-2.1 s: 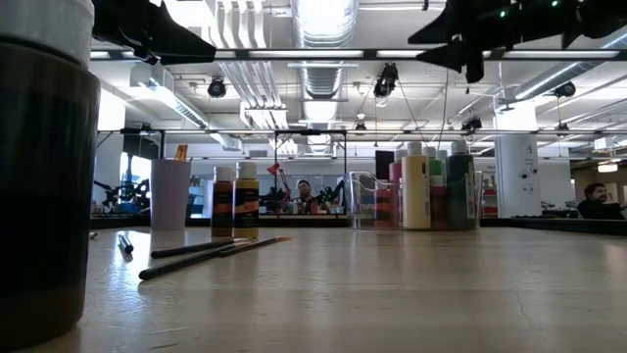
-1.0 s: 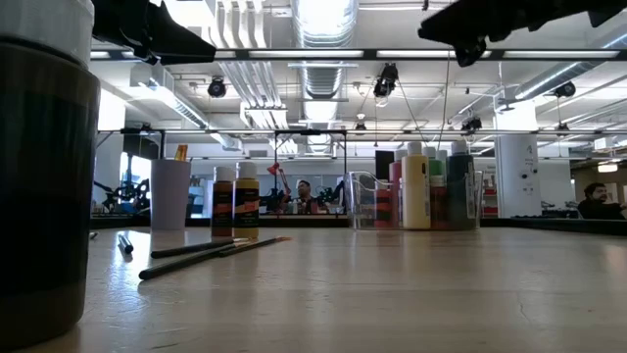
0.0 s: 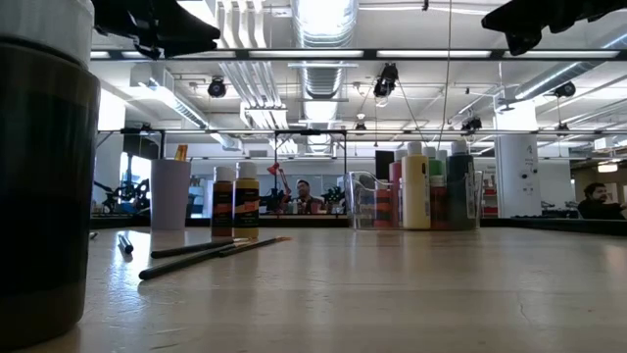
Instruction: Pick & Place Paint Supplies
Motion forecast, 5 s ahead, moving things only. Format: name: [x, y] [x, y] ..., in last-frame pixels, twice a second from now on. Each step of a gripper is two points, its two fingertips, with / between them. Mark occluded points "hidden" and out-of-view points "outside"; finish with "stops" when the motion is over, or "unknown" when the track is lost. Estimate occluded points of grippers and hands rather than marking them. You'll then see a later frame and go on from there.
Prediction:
robot's left gripper: [216, 44]/[219, 32] [166, 78]/[169, 66] [116, 136]/[138, 129] [102, 182]/[130, 178] [98, 208]/[129, 206] [85, 233]/[123, 234] [77, 237]/[108, 237] [70, 239]/[101, 239] [71, 239]/[93, 239] [75, 238]/[89, 239] [79, 238]/[87, 238]
robot's right gripper: [484, 22]/[482, 24] [486, 20]/[481, 25] [487, 18]/[479, 27] [489, 17]/[478, 28] [490, 15]/[477, 30] [491, 14]/[476, 31] [492, 13]/[475, 32] stops

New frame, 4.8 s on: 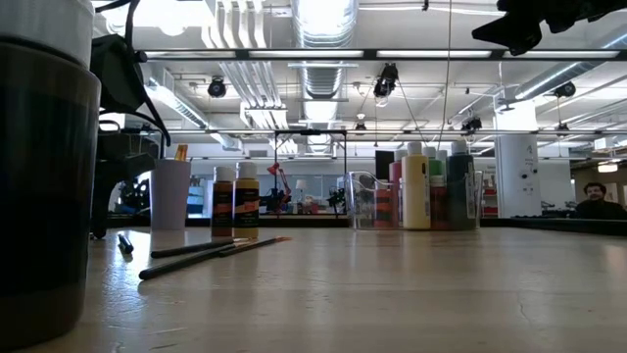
thin black paintbrush: [84, 238] hidden hidden [118, 155] [126, 122] [170, 73] [218, 43] [202, 73] [185, 102] [178, 126] [181, 144]
robot's left gripper: [77, 238]/[88, 239] [83, 238]/[86, 238] [95, 230]/[95, 230] [141, 177]/[141, 177] [173, 79]/[173, 79] [199, 50]/[199, 50] outside [205, 37]/[205, 37] [189, 71]/[189, 71] [188, 92]/[188, 92] [194, 115]/[194, 115]

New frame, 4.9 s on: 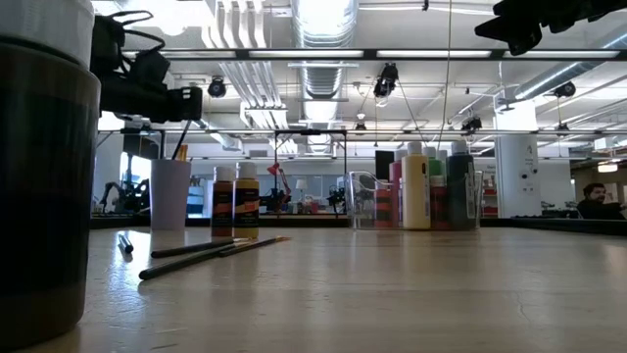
thin black paintbrush: [182, 139] [178, 165] [177, 177] [175, 190] stops
robot's left gripper: [193, 111]/[193, 111] [194, 136]/[194, 136] [194, 152]/[195, 152] [191, 149]/[199, 149] [200, 100]/[208, 98] [230, 71]/[235, 66] [231, 24]/[232, 16] [162, 81]/[167, 74] [131, 126]/[135, 121] [139, 154]/[124, 159] [137, 177]/[130, 182]

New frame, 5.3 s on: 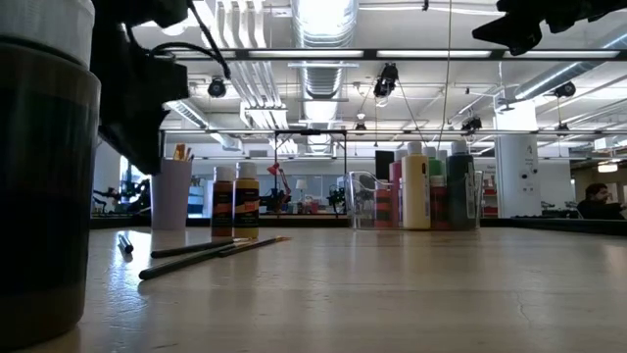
thicker black paintbrush: [124, 242] [124, 242] [125, 245] [125, 245] [125, 245] [125, 245] [125, 245] [124, 245] [104, 244] [100, 240] [122, 190]
robot's left gripper: [146, 168]/[153, 168] [137, 174]/[153, 169] [131, 184]/[165, 177] [112, 207]/[147, 202] [112, 213]/[146, 207] [107, 231]/[142, 223] [105, 237]/[132, 231] [105, 237]/[122, 233] [110, 236]/[116, 235] [119, 232]/[120, 232] [160, 184]/[160, 184]

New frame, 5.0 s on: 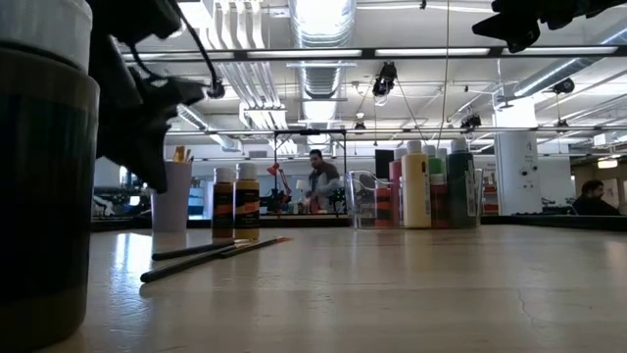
thicker black paintbrush: [122, 190] [151, 129] [153, 99] [179, 78] [206, 58] [179, 76] [178, 113] [175, 142] [175, 165] [173, 183] [172, 190]
robot's left gripper: [160, 184]/[160, 184] [188, 113]/[188, 113] [176, 67]/[176, 66] [146, 54]/[146, 54] [212, 23]/[212, 23] [188, 41]/[189, 41] [184, 82]/[184, 82] [178, 109]/[178, 109] [183, 135]/[183, 135] [182, 153]/[182, 153] [179, 154]/[183, 155]

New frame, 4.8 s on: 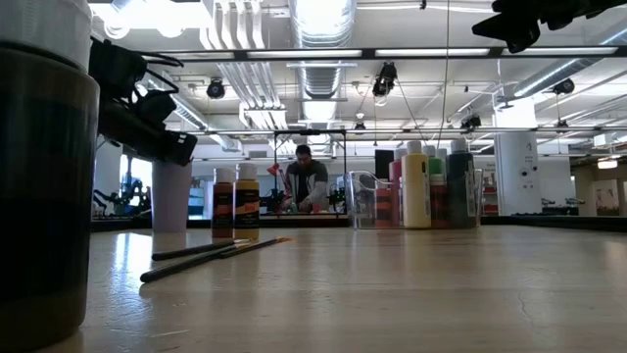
robot's left gripper: [180, 154]/[182, 155] [181, 143]/[188, 145] [221, 87]/[225, 85] [247, 44]/[247, 39] [253, 25]/[247, 17] [253, 107]/[251, 97] [231, 189]/[236, 183] [247, 213]/[260, 206] [240, 224]/[255, 221] [240, 223]/[256, 221] [234, 241]/[251, 241]

